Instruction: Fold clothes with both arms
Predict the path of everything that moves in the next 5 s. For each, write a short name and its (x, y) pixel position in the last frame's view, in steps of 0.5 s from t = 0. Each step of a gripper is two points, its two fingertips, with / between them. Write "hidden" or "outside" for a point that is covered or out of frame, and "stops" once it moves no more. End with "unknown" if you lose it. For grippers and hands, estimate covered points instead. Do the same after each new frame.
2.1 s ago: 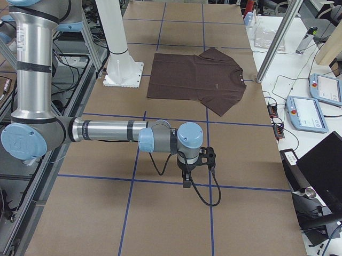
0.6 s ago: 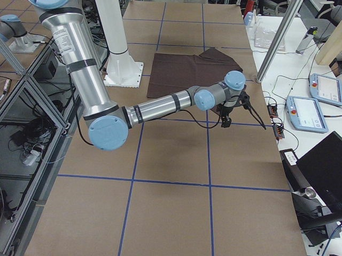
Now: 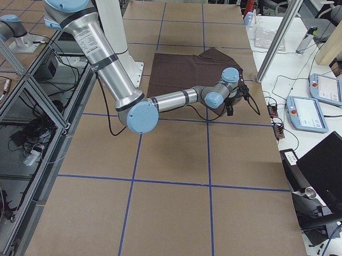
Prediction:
robot's left gripper: outside outside outside outside outside outside outside outside (211, 6)/(208, 10) (213, 27)/(215, 31) (214, 40)/(216, 45)
robot's right gripper: (226, 103)/(229, 115) (223, 103)/(224, 114) (220, 107)/(221, 118) (221, 110)/(221, 118) (222, 112)/(222, 113) (225, 96)/(225, 96) (222, 77)/(222, 77) (223, 76)/(224, 79) (220, 73)/(221, 82) (214, 77)/(213, 86) (212, 79)/(212, 89)

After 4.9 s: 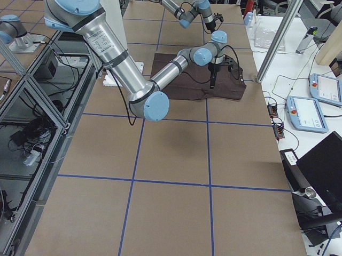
robot's left gripper: (215, 38)/(217, 43) (213, 44)/(215, 49) (213, 45)/(215, 50) (212, 46)/(214, 51) (213, 49)/(214, 50) (215, 49)/(215, 49) (222, 55)/(222, 55) (223, 63)/(223, 63) (220, 61)/(222, 64) (207, 48)/(208, 53) (198, 38)/(198, 43)
robot's right gripper: (212, 79)/(211, 88) (212, 79)/(212, 89) (212, 79)/(212, 89) (213, 80)/(212, 90) (213, 80)/(212, 90) (213, 80)/(212, 90) (213, 80)/(213, 90) (213, 81)/(212, 91) (211, 83)/(211, 93) (192, 83)/(190, 93) (162, 85)/(158, 95)

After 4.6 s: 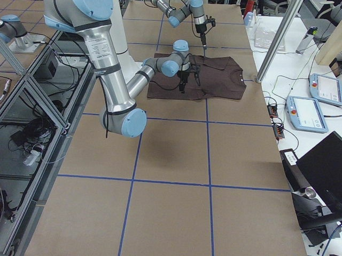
robot's left gripper: (204, 45)/(204, 49) (197, 38)/(197, 42) (196, 38)/(196, 42) (196, 38)/(197, 43) (196, 38)/(197, 43) (197, 39)/(197, 43) (196, 38)/(196, 42) (195, 38)/(196, 42) (185, 42)/(187, 45) (164, 44)/(167, 48) (155, 50)/(159, 55)
robot's right gripper: (184, 83)/(181, 93) (157, 87)/(153, 96) (150, 93)/(146, 102) (148, 91)/(145, 100) (148, 93)/(144, 101) (148, 94)/(145, 100) (147, 97)/(147, 98) (147, 96)/(147, 96) (150, 92)/(150, 92) (151, 89)/(151, 89) (152, 86)/(152, 86)

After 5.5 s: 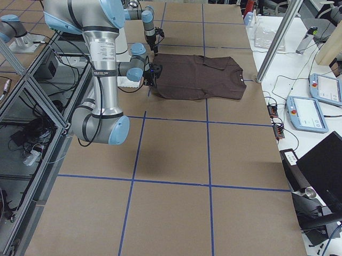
dark brown T-shirt: (197, 77) (197, 77) (197, 77) (197, 77) (197, 77) (197, 77) (193, 76) (187, 75) (181, 74) (185, 73) (191, 73)
robot's left gripper: (152, 51)/(156, 56) (152, 51)/(156, 57) (153, 51)/(157, 56) (154, 52)/(157, 56) (155, 53)/(157, 56) (155, 53)/(156, 56) (156, 54)/(156, 54) (152, 48)/(152, 48) (137, 44)/(137, 44) (149, 40)/(149, 40) (171, 36)/(171, 36)
robot's right gripper: (152, 85)/(152, 85) (153, 85)/(153, 85) (153, 86)/(153, 86) (152, 86)/(152, 86) (152, 86)/(152, 86) (153, 85)/(153, 85) (153, 85)/(153, 85) (147, 83)/(147, 83) (134, 77)/(134, 77) (148, 75)/(148, 75) (178, 80)/(178, 80)

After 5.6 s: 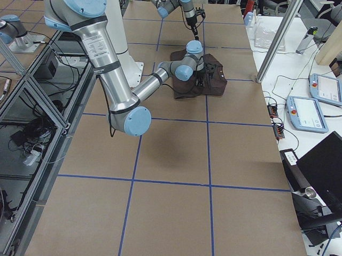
dark brown T-shirt: (198, 73) (200, 73) (201, 73) (202, 74) (203, 74) (203, 75) (203, 75) (203, 75) (203, 75) (197, 79) (190, 83)
robot's left gripper: (197, 39)/(197, 39) (206, 44)/(206, 44) (210, 46)/(210, 46) (213, 46)/(213, 46) (214, 46)/(214, 46) (214, 45)/(215, 47) (212, 42)/(214, 47) (211, 40)/(214, 45) stops
robot's right gripper: (202, 86)/(202, 86) (214, 86)/(214, 86) (221, 87)/(221, 87) (224, 88)/(224, 88) (225, 86)/(225, 86) (225, 82)/(224, 87) (217, 80)/(213, 90) (195, 87)/(191, 98) (187, 89)/(185, 98) (185, 95)/(185, 95) (178, 98)/(178, 98)

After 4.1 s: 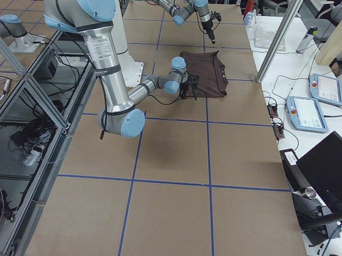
dark brown T-shirt: (203, 75) (196, 79) (189, 84) (182, 88) (175, 92) (174, 92) (174, 92) (174, 92) (174, 92) (177, 89) (180, 86)
robot's left gripper: (211, 39)/(213, 44) (211, 39)/(213, 44) (211, 39)/(214, 44) (210, 38)/(213, 43) (193, 43)/(197, 46) (173, 56)/(178, 60) (172, 62)/(176, 65) (171, 63)/(174, 66) (168, 64)/(171, 67) (170, 66)/(170, 66) (180, 62)/(180, 62)
robot's right gripper: (187, 90)/(185, 98) (185, 95)/(185, 95) (175, 99)/(175, 99) (145, 101)/(145, 101) (153, 86)/(152, 94) (173, 74)/(171, 86) (177, 72)/(175, 85) stops

